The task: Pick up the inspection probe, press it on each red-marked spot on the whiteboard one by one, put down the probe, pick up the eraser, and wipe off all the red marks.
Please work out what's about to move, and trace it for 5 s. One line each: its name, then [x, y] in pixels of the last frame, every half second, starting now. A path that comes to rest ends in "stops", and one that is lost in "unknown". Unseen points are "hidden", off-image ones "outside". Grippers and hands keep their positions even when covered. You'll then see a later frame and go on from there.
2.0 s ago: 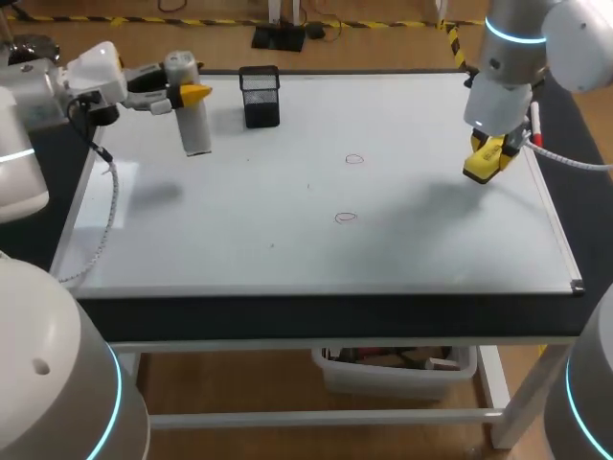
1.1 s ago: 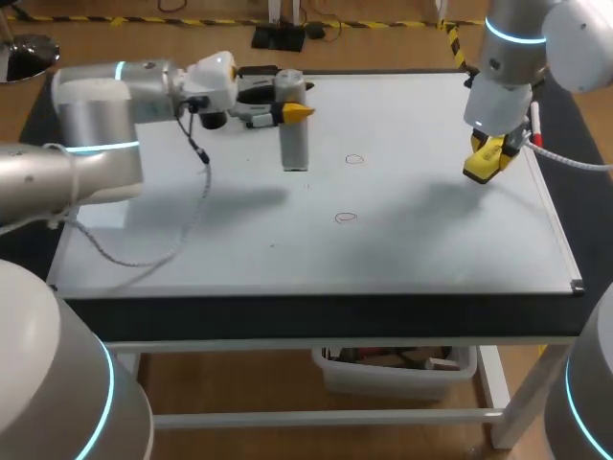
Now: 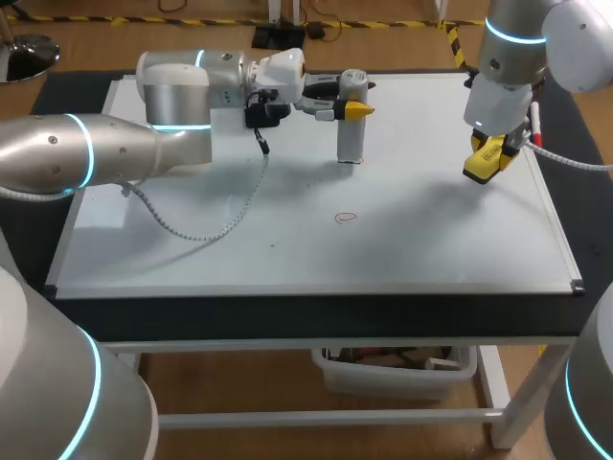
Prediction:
grey inspection probe: [352, 116] [355, 117] [356, 119] [342, 108] [327, 98] [303, 89] [239, 87] [192, 94] [171, 99] stops
yellow whiteboard eraser: [488, 158] [488, 158] [488, 158] [488, 158] [488, 158] [488, 158] [488, 158] [488, 158] [482, 156] [421, 145] [373, 140]
robot's left gripper: [367, 94] [370, 95] [370, 99] [369, 98] [363, 87] [315, 63] [248, 63] [199, 69] [179, 72] stops
robot's right gripper: [492, 158] [492, 158] [492, 158] [492, 158] [492, 158] [492, 158] [492, 158] [492, 158] [485, 155] [420, 142] [373, 135]

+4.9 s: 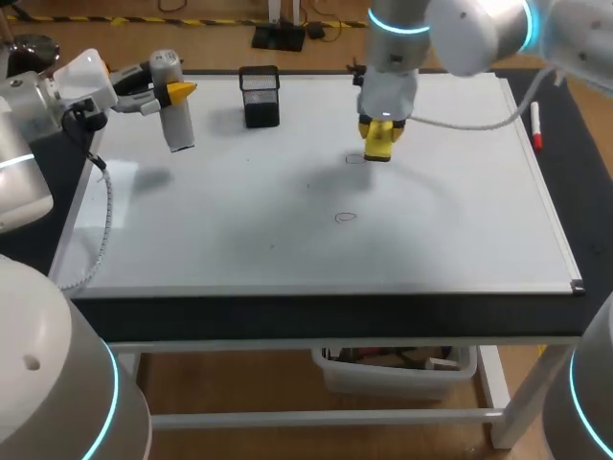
grey inspection probe: [172, 101] [172, 101] [172, 101] [172, 101] [172, 101] [172, 101] [172, 101] [172, 101] [172, 101] [172, 101] [191, 114]
yellow whiteboard eraser: [380, 137] [346, 149] [344, 160] [348, 163] [356, 163] [379, 160] [407, 153] [443, 140] [478, 129] [492, 130] [492, 129]
robot's left gripper: [180, 73] [180, 73] [180, 73] [180, 73] [180, 73] [180, 73] [180, 73] [180, 73] [180, 73] [180, 73] [192, 79]
robot's right gripper: [380, 135] [346, 147] [344, 157] [348, 161] [355, 161] [379, 158] [400, 154] [428, 129] [484, 129] [496, 129] [496, 129]

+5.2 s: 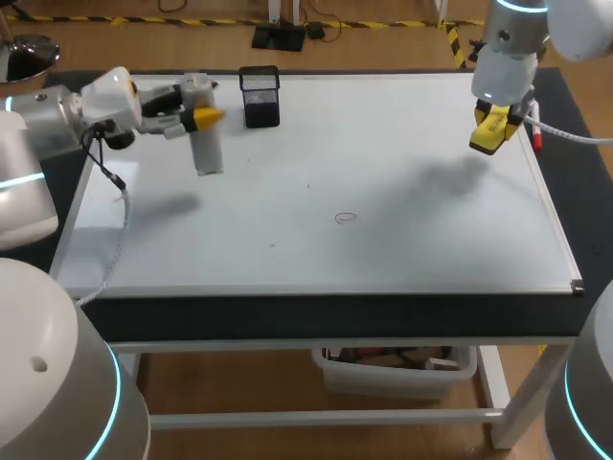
grey inspection probe: [203, 124] [265, 164] [313, 176] [340, 178] [347, 177] [347, 178] [346, 177] [342, 169] [323, 146] [264, 116] [213, 107]
robot's left gripper: [211, 96] [276, 139] [330, 155] [359, 159] [365, 156] [363, 158] [362, 158] [362, 156] [341, 123] [274, 89] [220, 80]

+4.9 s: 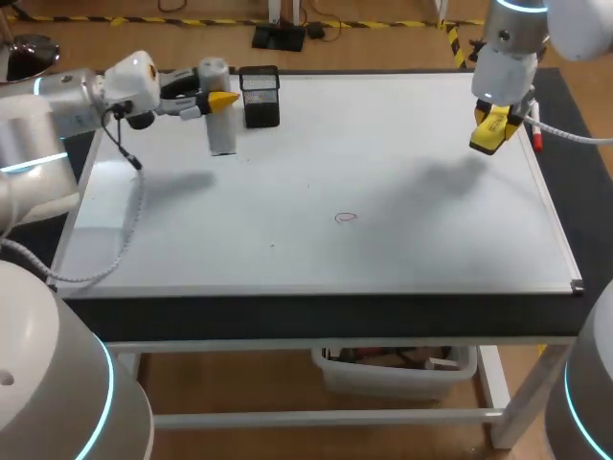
grey inspection probe: [218, 106] [191, 110] [186, 111] stops
yellow whiteboard eraser: [492, 129] [492, 129] [462, 140] [402, 169] [353, 194] [332, 209] [331, 216] [342, 219] [360, 219] [379, 211] [391, 194]
robot's left gripper: [227, 80] [197, 83] stops
robot's right gripper: [496, 129] [496, 129] [473, 136] [402, 170] [353, 192] [331, 209] [330, 217] [340, 219] [363, 218] [382, 210] [395, 193]

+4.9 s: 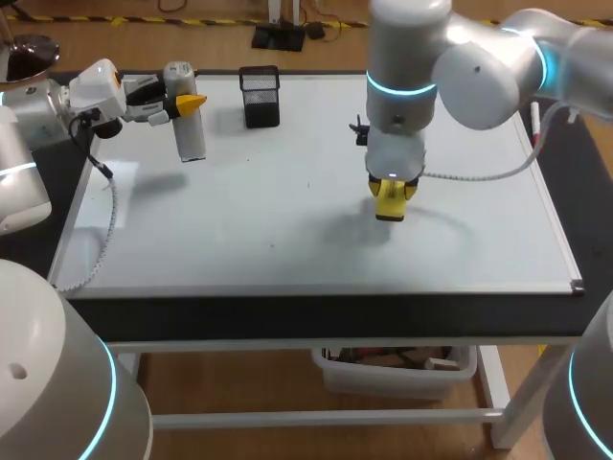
yellow whiteboard eraser: [391, 195] [393, 190] [393, 169] [393, 138] [390, 115] [380, 111] [377, 111] stops
robot's right gripper: [394, 193] [397, 193] [401, 162] [403, 127] [391, 111] [382, 109] [377, 107] [376, 110] [377, 103] [412, 80] [447, 55]

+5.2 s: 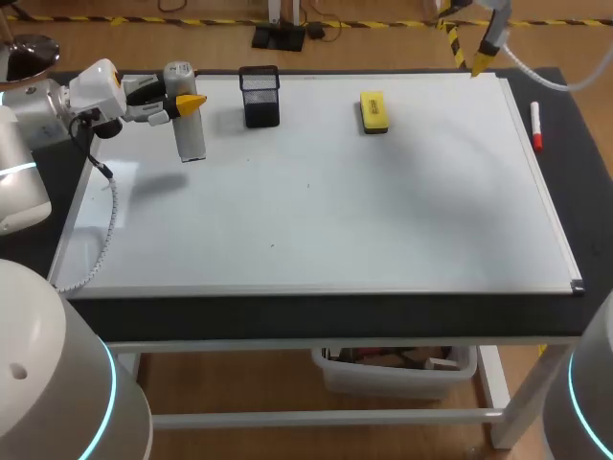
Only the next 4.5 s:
grey inspection probe: [186, 111] [186, 111] [198, 62] [229, 42] [247, 36] [262, 34] [260, 42] [260, 52] [261, 63] [262, 71]
robot's left gripper: [193, 84] [193, 84] [207, 37] [241, 13] [261, 5] [271, 7] [270, 16] [269, 28] [270, 39] [271, 47]
robot's right gripper: [456, 47] [471, 27] stops

